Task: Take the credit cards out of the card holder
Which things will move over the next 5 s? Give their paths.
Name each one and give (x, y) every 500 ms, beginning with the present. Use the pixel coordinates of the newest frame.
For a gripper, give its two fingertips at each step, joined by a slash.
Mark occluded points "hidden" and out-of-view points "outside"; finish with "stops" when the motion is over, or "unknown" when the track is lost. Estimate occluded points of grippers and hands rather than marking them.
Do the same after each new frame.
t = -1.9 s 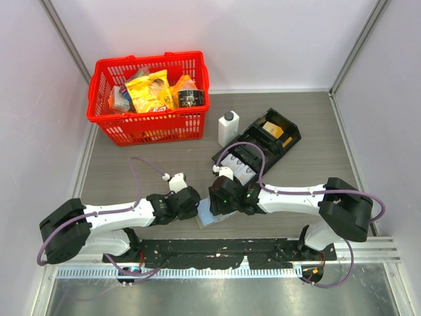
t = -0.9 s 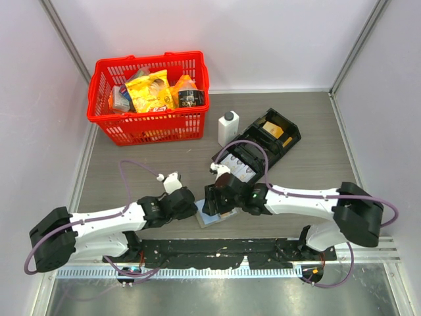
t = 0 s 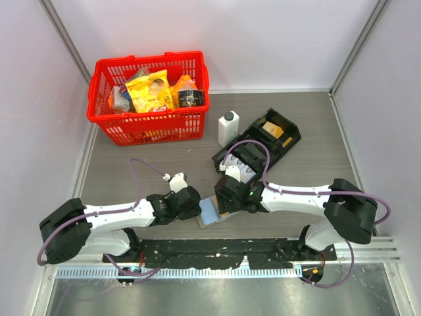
orange credit card: (223, 205) (223, 205) (223, 205) (223, 205) (216, 207) (212, 209) (212, 209) (213, 207) (213, 207) (218, 205) (225, 200)
robot's left gripper: (193, 211)/(200, 209) (194, 210)/(200, 209) (194, 210)/(200, 209) (194, 210)/(200, 209) (194, 209)/(199, 207) (191, 206)/(197, 204) (202, 207)/(205, 206) stops
robot's right gripper: (219, 208)/(232, 205) (220, 208)/(232, 205) (220, 208)/(232, 205) (217, 207)/(229, 204) (201, 206)/(211, 204) (204, 206)/(214, 204) (216, 206)/(224, 205) (214, 206)/(220, 206) (219, 208)/(219, 208) (224, 205)/(224, 205) (230, 200)/(230, 200)

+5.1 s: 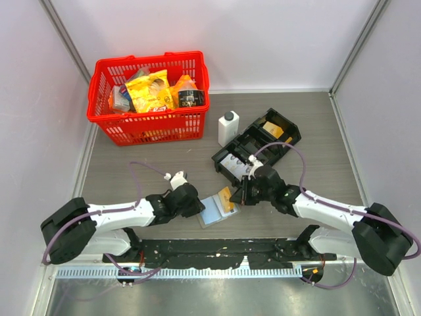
orange credit card: (226, 199) (230, 188) (228, 192) (227, 200) (225, 196) (236, 174) (272, 135) (274, 126) (274, 126) (272, 129) (272, 129)
robot's left gripper: (200, 207)/(203, 206) (189, 198)/(206, 196) (202, 180)/(218, 194) (217, 182)/(223, 197) (216, 184)/(222, 199) (197, 168)/(211, 174) (163, 162)/(184, 159) (153, 180)/(175, 176) (157, 185)/(178, 182) (162, 187)/(182, 183) (177, 193)/(193, 190)
robot's right gripper: (231, 199)/(231, 199) (235, 188)/(235, 188) (234, 192)/(234, 192) (231, 199)/(231, 199) (230, 197)/(230, 197) (233, 177)/(233, 177) (276, 140)/(276, 140) (278, 127)/(278, 127) (277, 126)/(277, 126) (276, 126)/(279, 130) (286, 120)/(292, 126)

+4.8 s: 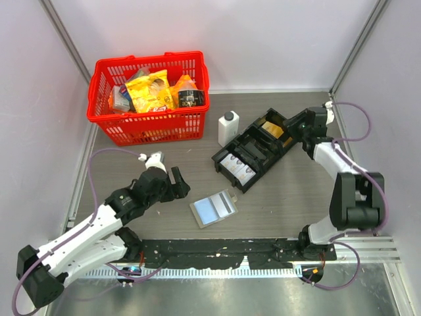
robot's left gripper: (171, 190)/(189, 187) (190, 200)/(206, 198) (201, 202)/(214, 200) (197, 210)/(208, 208) stops
robot's right gripper: (285, 122)/(290, 129) (254, 145)/(262, 147) (228, 191)/(236, 190) (225, 205)/(233, 203) (224, 205)/(232, 203) stops

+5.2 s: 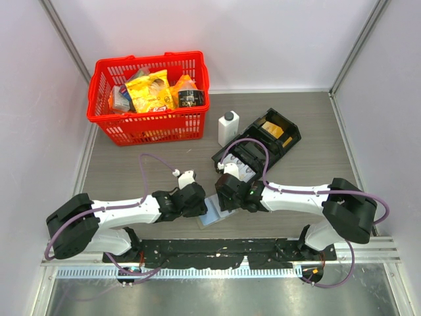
white credit card: (223, 205) (222, 204) (221, 204) (217, 205) (216, 206) (212, 208) stops
robot's right gripper: (221, 204)/(230, 201) (221, 205)/(230, 202) (218, 204)/(227, 201) (213, 205)/(222, 202) (210, 205)/(219, 201) (212, 202)/(217, 200) (222, 202)/(232, 199) (216, 203)/(224, 200) (212, 207)/(218, 206) (212, 206)/(215, 206) (214, 206)/(214, 206)

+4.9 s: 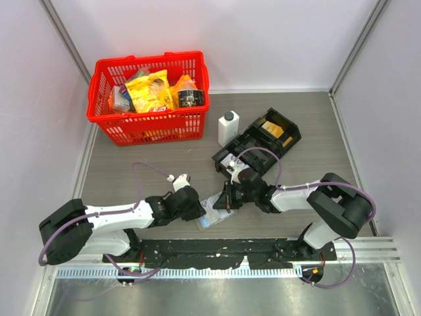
white credit card: (210, 210) (210, 210) (210, 210) (217, 204) (236, 177) (253, 167) (251, 173) (247, 172) stops
robot's left gripper: (201, 212)/(204, 211) (201, 212)/(204, 211) (200, 212)/(203, 211) (200, 212)/(203, 211) (185, 207)/(198, 203) (154, 167)/(176, 160) (126, 172)/(152, 167) (126, 173)/(152, 168) (126, 173)/(152, 169) (148, 179)/(169, 175) (177, 193)/(193, 191)
robot's right gripper: (215, 206)/(215, 206) (216, 206)/(216, 206) (212, 205)/(214, 205) (219, 200)/(219, 200) (236, 173)/(236, 173) (260, 165)/(260, 165) (257, 172)/(257, 172) (251, 172)/(251, 172) (250, 171)/(253, 175) (253, 172)/(258, 178) (227, 182)/(234, 183)

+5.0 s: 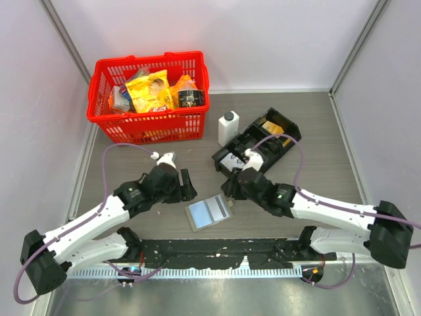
white credit card: (218, 208) (218, 208) (218, 208) (219, 208) (217, 209) (212, 210) (209, 211) stops
robot's left gripper: (180, 195)/(196, 193) (188, 207)/(201, 205) (187, 214)/(200, 213) (189, 213)/(199, 212) (189, 213)/(199, 212) (189, 213)/(199, 212) (184, 215)/(194, 213) (188, 211)/(198, 208) (196, 213)/(201, 212) stops
robot's right gripper: (223, 186)/(230, 186) (215, 203)/(223, 202) (215, 206)/(223, 204) (219, 205)/(227, 203) (218, 206)/(224, 204) (214, 205)/(219, 204) (201, 208)/(204, 207) (209, 207)/(214, 206) (212, 207)/(216, 207) stops

